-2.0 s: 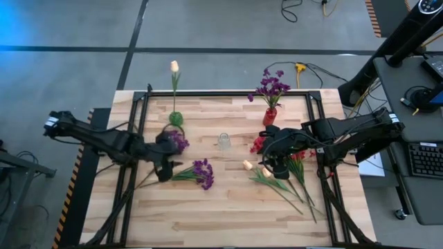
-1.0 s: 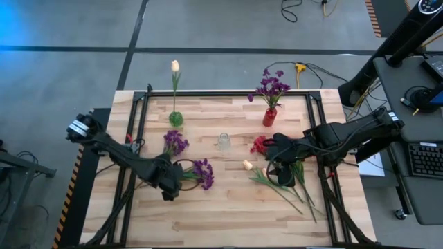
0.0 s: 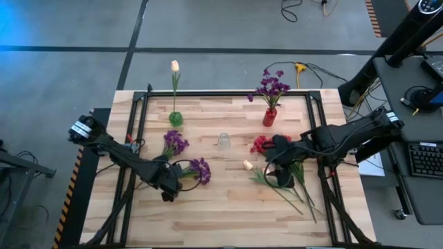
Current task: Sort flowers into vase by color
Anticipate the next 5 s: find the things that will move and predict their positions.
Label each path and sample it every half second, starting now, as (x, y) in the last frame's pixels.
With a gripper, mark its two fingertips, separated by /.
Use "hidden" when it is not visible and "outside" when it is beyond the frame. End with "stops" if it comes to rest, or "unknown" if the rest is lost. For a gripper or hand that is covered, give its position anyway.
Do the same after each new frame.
purple flower bunch: (187, 172) (201, 171) (216, 170) (214, 178) (221, 181) (227, 179) (229, 177) (230, 173) (231, 159) (230, 143) (228, 127)
robot's left gripper: (172, 178)/(172, 178) (185, 173)/(185, 173) (197, 169)/(197, 169) (205, 176)/(205, 176) (215, 177)/(215, 177) (218, 174)/(218, 174) (221, 174)/(221, 174) (221, 172)/(221, 174) (215, 165)/(216, 175) (199, 150)/(201, 160) (193, 144)/(196, 154)
robot's right gripper: (267, 175)/(266, 163) (265, 178)/(263, 166) (247, 173)/(246, 161) (228, 176)/(226, 163) (215, 183)/(214, 169) (214, 182)/(213, 171) (214, 180)/(212, 173) (213, 177)/(213, 176) (215, 167)/(215, 167) (220, 134)/(220, 134) (217, 125)/(217, 125)

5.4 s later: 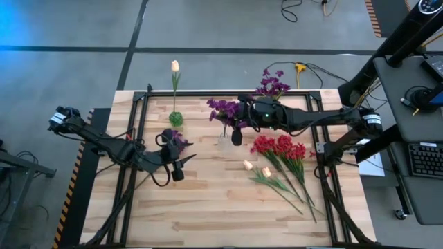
purple flower bunch: (227, 115) (228, 116) (229, 117) (229, 118) (228, 119) (226, 121) (227, 122) (228, 124) (233, 127) (235, 123) (237, 123)
robot's right gripper: (217, 118)/(217, 117) (217, 119)/(217, 119) (218, 119)/(219, 119) (219, 119)/(219, 119) (218, 121)/(219, 118) (218, 123)/(220, 117) (222, 127)/(224, 117) (225, 129)/(228, 116) (232, 127)/(234, 114) (238, 125)/(241, 112) (248, 123)/(251, 111)

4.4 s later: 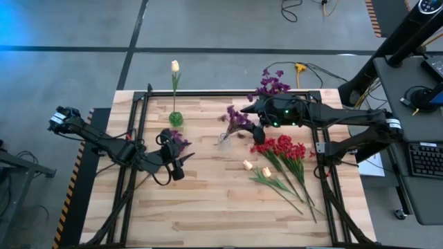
purple flower bunch: (235, 122) (236, 124) (242, 121) stops
robot's left gripper: (192, 144)/(195, 152) (190, 144)/(193, 152) (179, 153)/(182, 160) (172, 154)/(175, 161) (172, 155)/(176, 161) (181, 159)/(183, 166) (187, 163)/(187, 172) (192, 178)/(190, 188) (193, 172)/(192, 181) (197, 169)/(196, 178) (204, 158)/(204, 167)
robot's right gripper: (238, 125)/(240, 112) (245, 123)/(248, 110) (260, 128)/(264, 118) (269, 127)/(273, 119) (284, 139)/(290, 132) (288, 157)/(295, 150) (278, 165)/(284, 159) (281, 173)/(287, 166) (275, 154)/(283, 148) (271, 133)/(278, 127) (251, 146)/(257, 138)

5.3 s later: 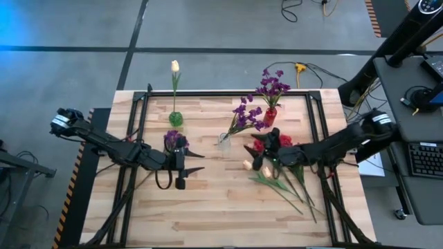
purple flower bunch: (244, 120) (244, 119) (244, 118) (244, 117) (243, 117) (243, 116) (243, 116) (242, 115) (247, 109) (259, 99) (277, 90)
robot's right gripper: (244, 145)/(250, 135) (231, 140)/(240, 130) (225, 135)/(233, 126) (225, 132)/(231, 126) (227, 131)/(230, 127) (227, 129)/(228, 128) (225, 129)/(227, 127) (228, 126)/(229, 124) (231, 123)/(232, 121) (242, 113)/(243, 111) (261, 106)/(263, 104)

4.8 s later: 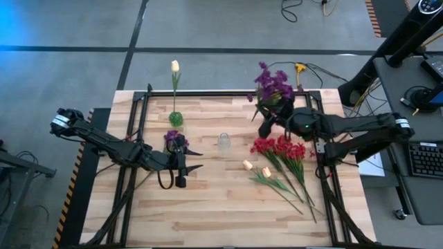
purple flower bunch: (272, 89) (282, 93) (288, 98) (299, 95) (305, 87) (300, 86) (296, 85) (293, 85) (291, 86) stops
robot's left gripper: (203, 155)/(203, 164) (205, 152)/(205, 160) (209, 147)/(208, 155) (209, 142)/(208, 149) (209, 136)/(208, 143) stops
robot's right gripper: (256, 105)/(257, 103) (263, 110)/(265, 108) (275, 112)/(276, 111) (282, 106)/(283, 105) (288, 96)/(288, 96) (284, 95)/(285, 95) (281, 95)/(281, 95) stops

